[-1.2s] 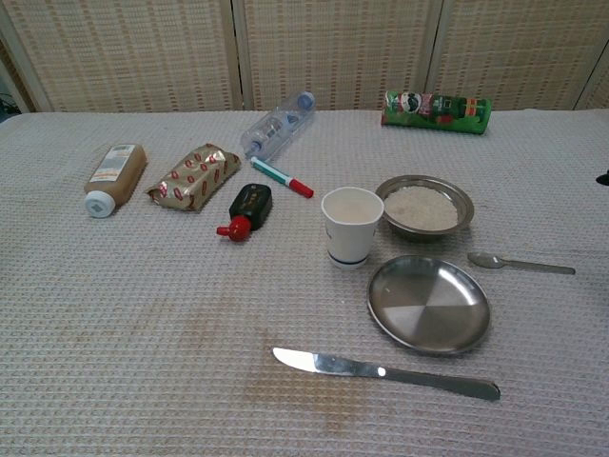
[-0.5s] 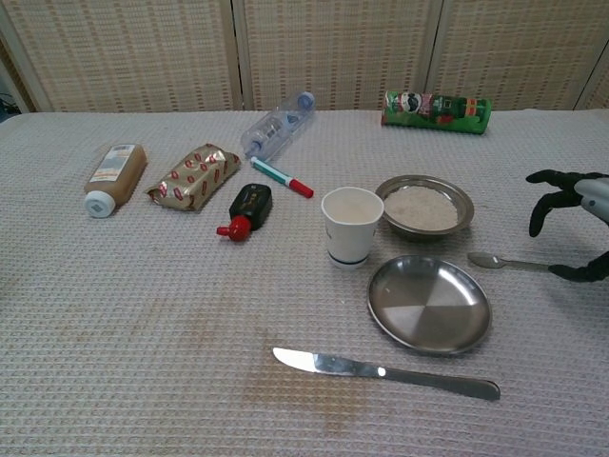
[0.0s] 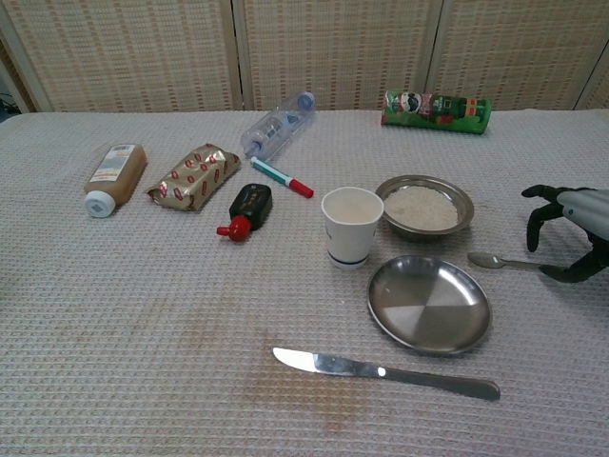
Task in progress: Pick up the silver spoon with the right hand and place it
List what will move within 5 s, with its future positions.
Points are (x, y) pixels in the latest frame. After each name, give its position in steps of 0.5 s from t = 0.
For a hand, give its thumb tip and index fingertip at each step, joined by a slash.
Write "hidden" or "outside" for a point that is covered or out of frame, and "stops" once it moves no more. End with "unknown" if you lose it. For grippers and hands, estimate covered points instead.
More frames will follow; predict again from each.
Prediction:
silver spoon: (520, 264) (520, 264) (520, 264) (519, 265) (518, 266) (531, 228) (508, 172) (463, 176) (438, 191) (424, 203) (430, 190)
right robot hand: (540, 268)/(532, 250) (536, 269)/(530, 255) (528, 272)/(525, 261) (530, 270)/(527, 262) (529, 272)/(526, 264) (544, 233)/(541, 224) (521, 173)/(518, 164) (477, 174)/(474, 165) (451, 190)/(447, 182) (435, 205)/(431, 197) (439, 191)/(437, 184)

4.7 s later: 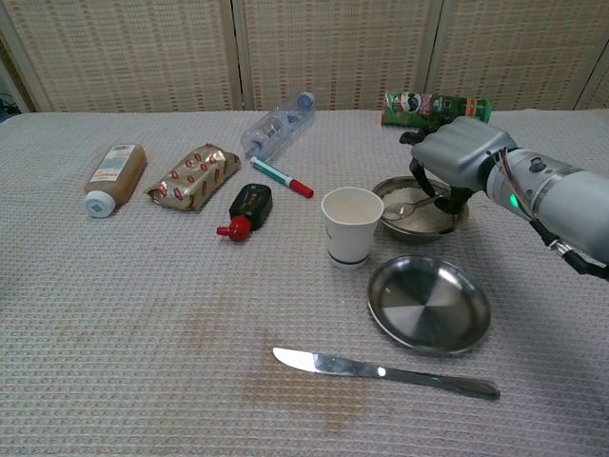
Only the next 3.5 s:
silver spoon: (423, 202) (434, 182) (388, 162) (357, 182) (349, 164) (364, 161) (406, 191) (456, 238)
right robot hand: (435, 202)/(432, 195) (442, 184)/(440, 176) (401, 163)/(397, 155) (375, 173)/(371, 166) (359, 158)/(354, 149) (374, 156)/(368, 147) (418, 188)/(413, 179) (471, 239)/(466, 229)

